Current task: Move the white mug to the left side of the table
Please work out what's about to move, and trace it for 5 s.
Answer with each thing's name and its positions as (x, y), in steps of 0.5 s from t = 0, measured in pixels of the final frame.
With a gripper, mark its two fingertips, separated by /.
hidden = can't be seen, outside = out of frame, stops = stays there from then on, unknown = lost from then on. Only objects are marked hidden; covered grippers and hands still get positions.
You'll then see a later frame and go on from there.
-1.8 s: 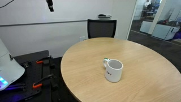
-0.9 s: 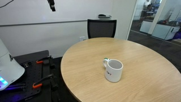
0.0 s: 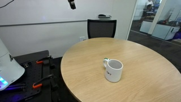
gripper: (75, 9)/(73, 8) (86, 13)/(84, 11) (97, 26)/(94, 23) (101, 32)/(98, 28) (102, 35)/(100, 31) (110, 45)/(108, 40) (116, 53)/(113, 47) (116, 58)/(115, 51) (116, 63)/(115, 56) (115, 66)/(115, 60) (116, 65)/(115, 63)

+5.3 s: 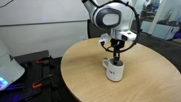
white mug: (114, 70) (113, 68) (107, 63) (101, 57) (97, 53) (94, 48) (93, 45) (93, 44) stops
gripper: (115, 64)/(115, 63) (113, 62)/(113, 62) (107, 58)/(106, 57) (100, 53)/(100, 52) (95, 48)/(95, 48) (93, 45)/(92, 44) (92, 41)/(91, 41) (92, 41)/(91, 41) (93, 41)/(93, 41) (95, 40)/(93, 39) (95, 39)/(93, 37)

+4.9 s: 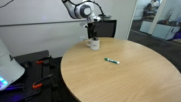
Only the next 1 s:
gripper: (95, 39)/(93, 38) (95, 35)/(92, 33) (94, 27)/(92, 26)

